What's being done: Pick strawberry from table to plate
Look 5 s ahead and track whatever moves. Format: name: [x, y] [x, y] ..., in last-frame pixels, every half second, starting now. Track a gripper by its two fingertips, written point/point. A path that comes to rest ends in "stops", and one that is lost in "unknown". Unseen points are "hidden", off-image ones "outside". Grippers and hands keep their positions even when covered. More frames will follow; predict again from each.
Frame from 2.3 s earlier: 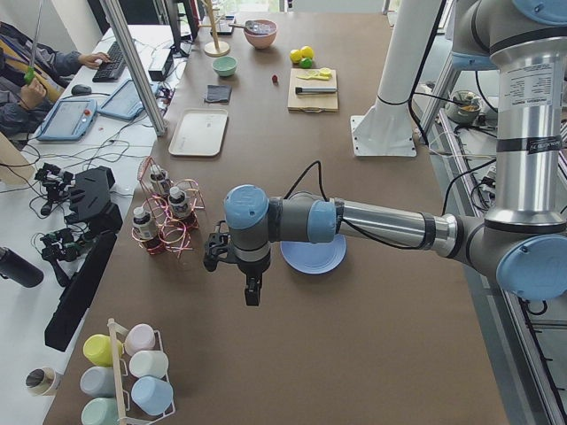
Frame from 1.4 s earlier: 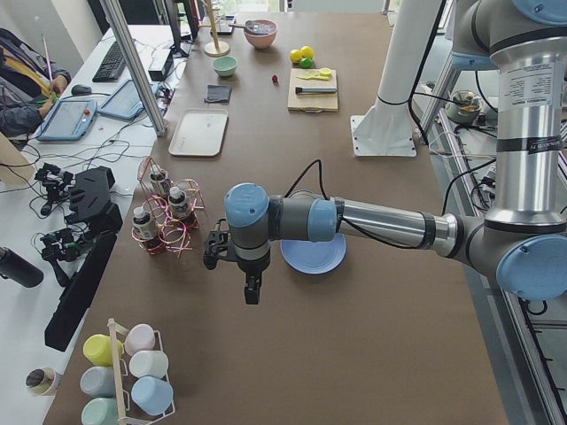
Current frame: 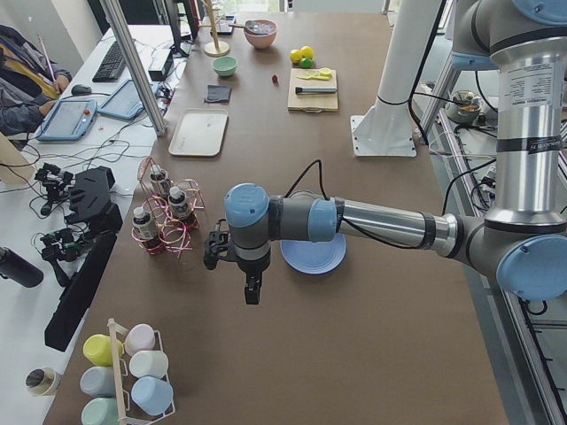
blue plate: [313, 251] [313, 251] [313, 249] [312, 244] [312, 239] [312, 237] [312, 237] [304, 233] [293, 213] [282, 186] [278, 166]
left gripper: [252, 304]/[252, 298] [251, 300]/[252, 295] [255, 297]/[256, 292] [267, 294]/[268, 288] [279, 291]/[280, 285] [286, 287]/[288, 281] [291, 283]/[294, 278] [293, 281]/[296, 276] [285, 257]/[288, 253] [274, 224]/[276, 221] [272, 200]/[274, 196]
right gripper: outside outside outside outside [280, 19]/[281, 18] [280, 21]/[281, 19] [280, 23]/[281, 20] [280, 24]/[281, 21] [275, 30]/[276, 27] [269, 40]/[269, 36] [268, 54]/[268, 50]

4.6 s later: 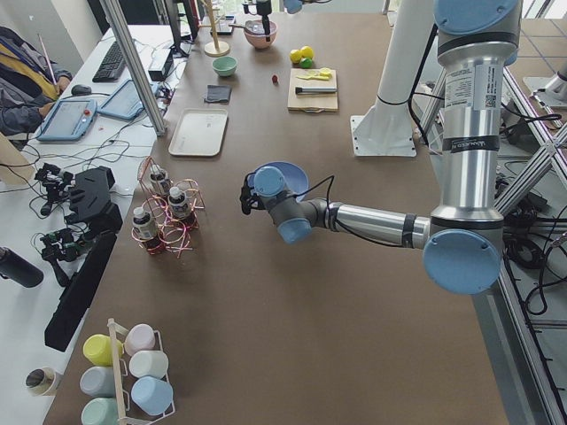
blue plate: [280, 181] [277, 163] [275, 145] [274, 134] [277, 136] [279, 139] stops
red strawberry: [275, 79] [275, 79] [275, 79] [275, 79] [275, 79] [275, 79] [274, 77] [272, 80] [275, 104] [278, 128] [279, 140]
left gripper: [272, 218]/[274, 214] [272, 195]/[274, 192] [273, 173]/[274, 169] [274, 157]/[276, 154] [278, 159]/[280, 155] [281, 160]/[283, 157] [283, 161]/[284, 157] [281, 165]/[282, 160] [273, 179]/[275, 175] [265, 193]/[267, 189] [260, 201]/[262, 198]
right gripper: [268, 42]/[268, 38] [268, 57]/[269, 53] [269, 72]/[270, 68] [270, 83]/[271, 79] [274, 84]/[274, 80] [275, 83]/[275, 80] [274, 80]/[274, 77] [272, 83]/[272, 79] [275, 107]/[275, 103] [278, 131]/[278, 127] [277, 132]/[277, 129]

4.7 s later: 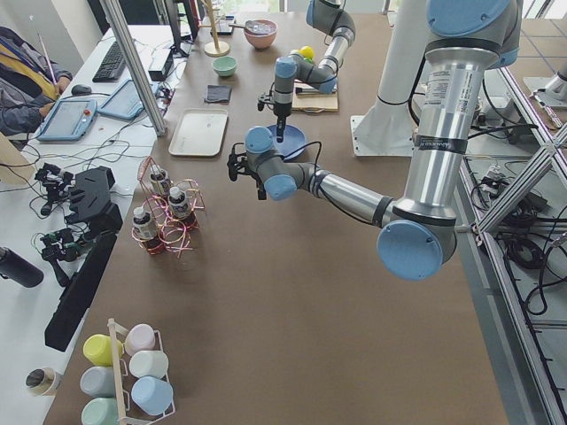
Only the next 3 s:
left gripper: [261, 199]/[263, 196] [259, 203]/[261, 200] [257, 207]/[258, 204] [249, 229]/[249, 223] [240, 254]/[238, 245] [235, 271]/[233, 261] [237, 277]/[235, 266]
right gripper: [280, 142]/[280, 138] [275, 124]/[275, 121] [269, 106]/[270, 103] outside outside outside outside

